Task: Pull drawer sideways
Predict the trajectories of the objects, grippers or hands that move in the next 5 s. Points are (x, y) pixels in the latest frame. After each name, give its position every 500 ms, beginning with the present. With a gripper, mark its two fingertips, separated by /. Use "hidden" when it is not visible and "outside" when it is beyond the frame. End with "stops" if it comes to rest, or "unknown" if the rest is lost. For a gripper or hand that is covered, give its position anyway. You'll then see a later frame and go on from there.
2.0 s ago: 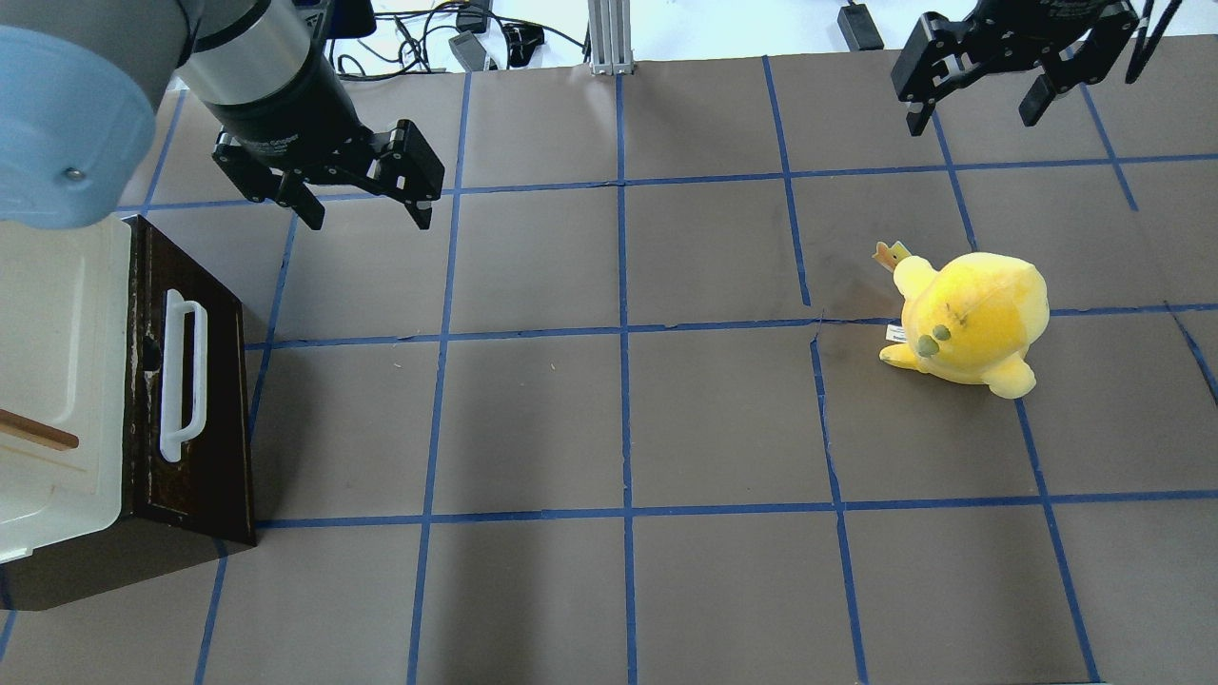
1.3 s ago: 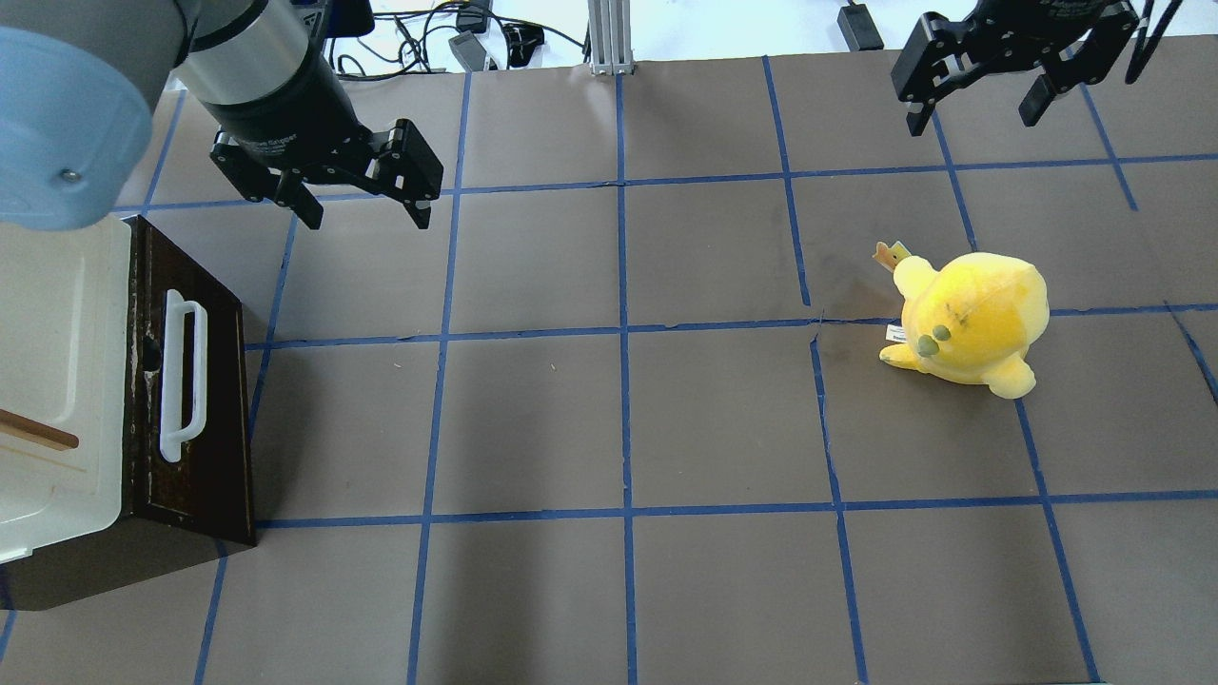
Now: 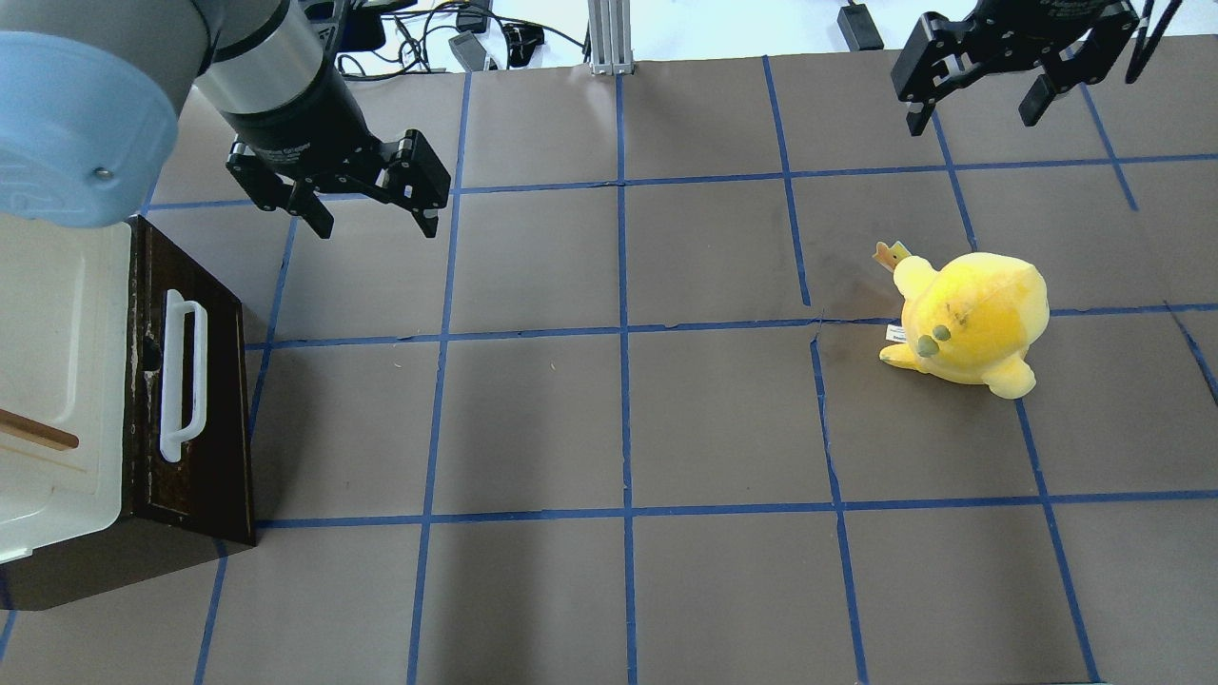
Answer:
robot's left gripper: (334, 233)/(430, 231) (304, 305)/(393, 316) (220, 325)/(307, 357) (196, 308)/(272, 347) (191, 296)/(252, 341) (196, 309)/(251, 355) (182, 326)/(235, 375) (171, 337)/(219, 382) (177, 353)/(198, 372) stops

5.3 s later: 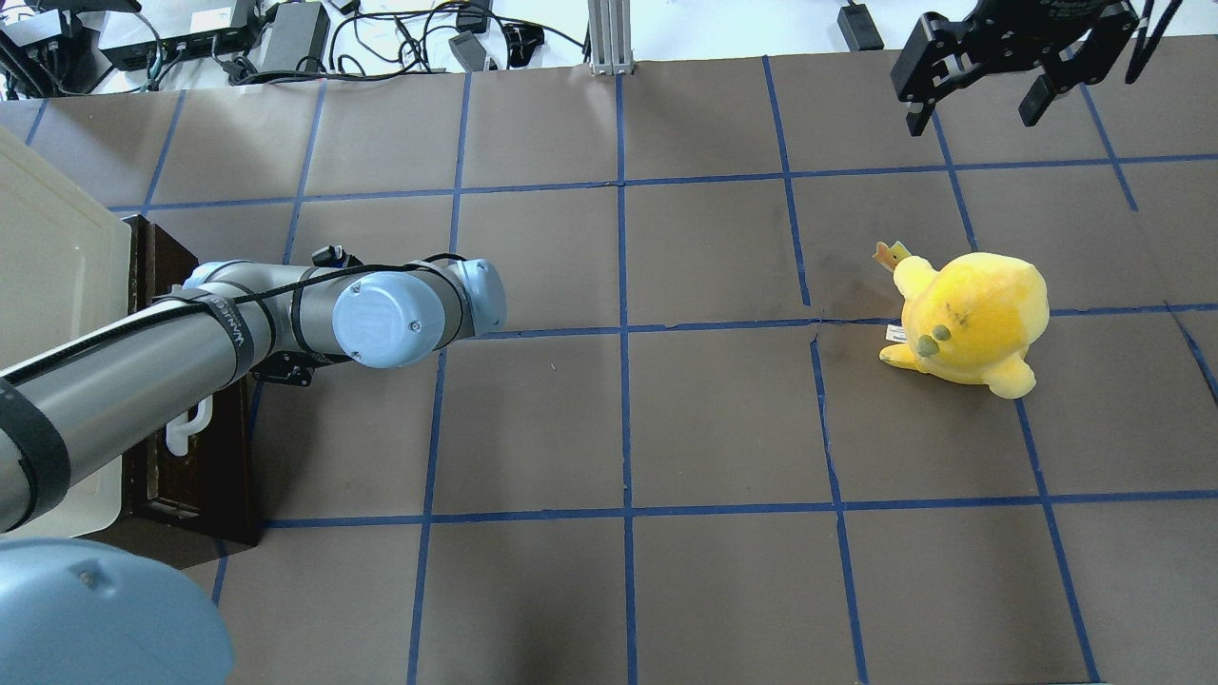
dark wooden drawer with white handle: (109, 377) (120, 374) (131, 372) (141, 370) (150, 368) (176, 364) (205, 359) (216, 356) (227, 364) stops
robot's left gripper: (189, 352)/(202, 364) (201, 350)/(213, 362) (212, 344)/(225, 356) (224, 337)/(236, 349) (232, 334)/(244, 346) (259, 325)/(271, 336) (294, 314)/(306, 326) (308, 312)/(319, 324) (304, 299)/(331, 329) (296, 280)/(345, 333) (283, 252)/(360, 304)

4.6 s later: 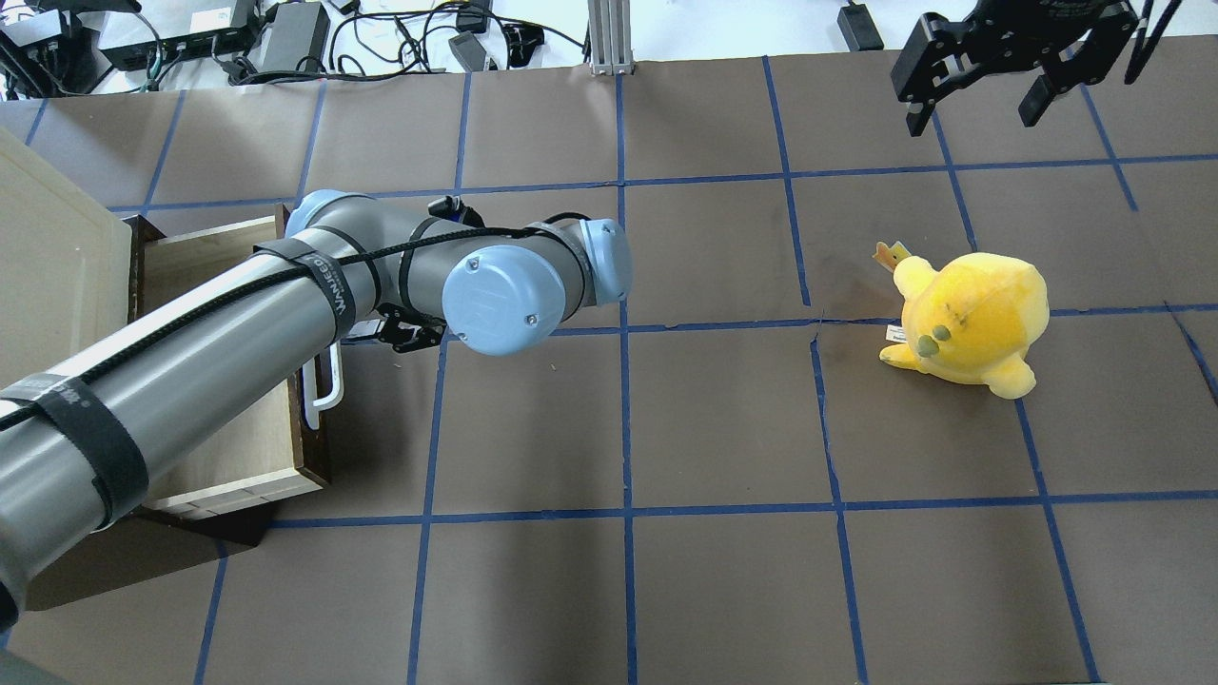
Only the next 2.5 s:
robot's left gripper: (293, 276)/(346, 329) (279, 249)/(364, 300) (281, 271)/(387, 302) (316, 255)/(421, 253) (307, 243)/(413, 234) (293, 240)/(400, 230)

